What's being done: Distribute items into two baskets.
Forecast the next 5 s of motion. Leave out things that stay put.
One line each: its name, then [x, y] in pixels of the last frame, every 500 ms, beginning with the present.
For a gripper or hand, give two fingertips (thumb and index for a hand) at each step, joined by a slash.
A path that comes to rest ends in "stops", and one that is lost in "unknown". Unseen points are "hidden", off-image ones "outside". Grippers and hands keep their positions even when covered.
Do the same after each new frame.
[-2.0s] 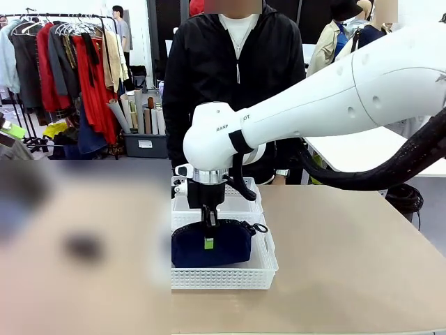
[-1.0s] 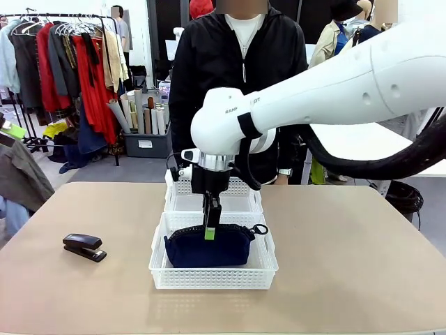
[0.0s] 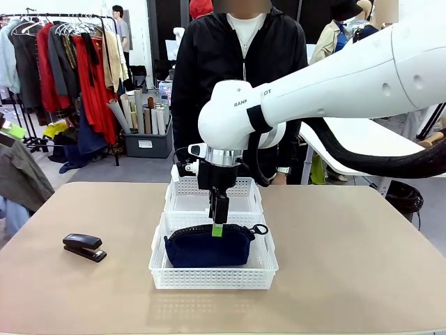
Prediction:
hand on the left: outside outside outside outside outside outside outside outside [200, 169]/[196, 178] [190, 135]/[179, 143] [139, 174]/[105, 186]
hand on the right: [272, 189]/[275, 198] [271, 189]/[274, 197] [270, 189]/[273, 197] [270, 188]/[273, 197] [269, 188]/[273, 196] [269, 188]/[273, 196] [269, 188]/[272, 196] [268, 188]/[271, 197] [267, 188]/[271, 197] [265, 188]/[269, 196] [261, 186]/[264, 194]
robot's right gripper: [213, 220]/[215, 237] [213, 220]/[215, 237] [213, 220]/[215, 237] [217, 216]/[218, 232] [248, 191]/[242, 199] [291, 174]/[282, 177] [342, 183]/[338, 179] [373, 178]/[374, 171] [387, 172]/[389, 162] [389, 164]/[391, 154] [389, 164]/[391, 153]

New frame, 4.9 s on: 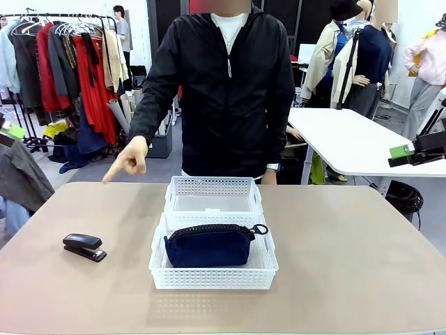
hand on the left: [139, 172]/[105, 182] [137, 184]/[105, 200] [137, 186]/[105, 203] [135, 188]/[104, 204] [139, 188]/[107, 204] [142, 188]/[111, 203] stops
robot's left gripper: [23, 136]/[14, 142] [23, 136]/[14, 142] [23, 136]/[14, 142] [23, 136]/[14, 142] [31, 141]/[22, 147] [38, 158]/[30, 162] [45, 179]/[44, 177] [49, 200]/[56, 192] [52, 218]/[64, 204] [59, 228]/[72, 209] [65, 233]/[80, 214]

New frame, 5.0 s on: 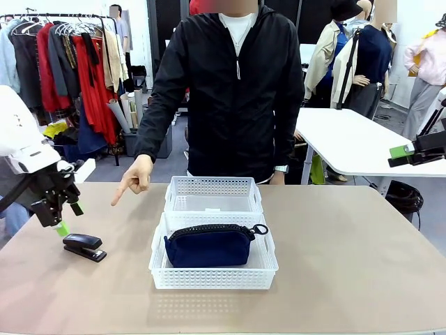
hand on the left: [144, 189]/[112, 204] [143, 189]/[113, 205] [143, 190]/[113, 206] [141, 189]/[113, 204] [149, 180]/[130, 192] [175, 166]/[178, 170] outside outside outside outside outside
robot's left gripper: [65, 233]/[80, 214] [70, 239]/[86, 219] [73, 239]/[90, 221] [70, 246]/[87, 228] [65, 250]/[82, 232] [65, 251]/[83, 233] [66, 250]/[86, 231] [67, 250]/[88, 230] [69, 252]/[89, 233] [75, 252]/[86, 241] [77, 250]/[85, 242]

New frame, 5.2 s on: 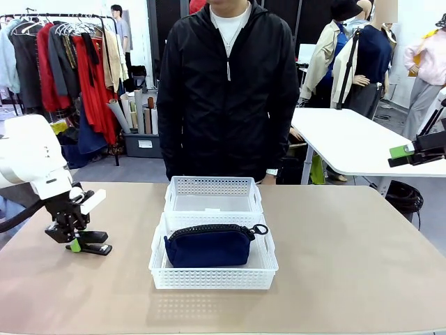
black stapler: [88, 243] [89, 242] [91, 225] [86, 195] [82, 175] [83, 172] stops
hand on the left: outside outside outside outside outside outside [211, 158]/[217, 167] [213, 154]/[214, 167] [216, 148]/[210, 167] [215, 147]/[209, 167] [213, 148]/[207, 168]
robot's left gripper: [77, 250]/[85, 242] [77, 249]/[85, 242] [80, 236]/[88, 228] [75, 202]/[82, 194] [70, 181]/[76, 175] stops

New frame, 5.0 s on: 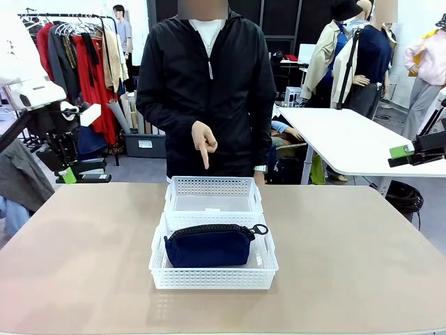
black stapler: [83, 172] [95, 169] [109, 166] [121, 164] [134, 166] [149, 169] [163, 172] [177, 177] [191, 182] [205, 185] [214, 193]
hand on the left: [213, 148]/[207, 168] [215, 150]/[208, 171] [217, 152]/[209, 173] [220, 153]/[211, 174] [221, 153]/[213, 175] [221, 153]/[212, 175] [221, 153]/[211, 174] [222, 153]/[212, 173] [223, 153]/[214, 173] [220, 153]/[220, 170] [193, 176]/[191, 186]
hand on the right: [252, 188]/[256, 196] [254, 187]/[258, 196] [256, 187]/[260, 196] [259, 188]/[262, 197] [260, 188]/[263, 197] stops
robot's left gripper: [72, 181]/[78, 175] [82, 178]/[87, 172] [98, 175]/[102, 169] [112, 172]/[116, 167] [125, 174]/[129, 169] [141, 180]/[144, 175] [155, 181]/[157, 176] [170, 185]/[171, 181] [185, 188]/[186, 183] [197, 191]/[198, 186] [207, 200]/[208, 194]

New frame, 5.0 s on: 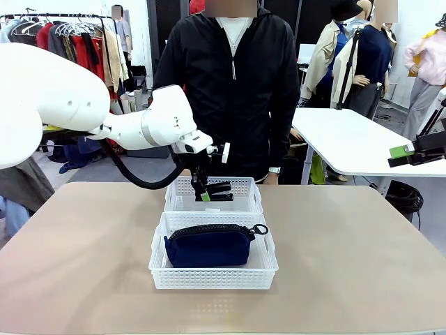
black stapler: [214, 193] [216, 201] [216, 205] stops
robot's left gripper: [207, 200]/[208, 194] [210, 208]/[211, 202] [210, 211]/[211, 205] [209, 205]/[211, 192] [202, 192]/[204, 179] [203, 193]/[205, 179] [203, 193]/[205, 179] [203, 193]/[206, 179] [197, 164]/[196, 151] [161, 140]/[154, 131] [102, 134]/[90, 129]

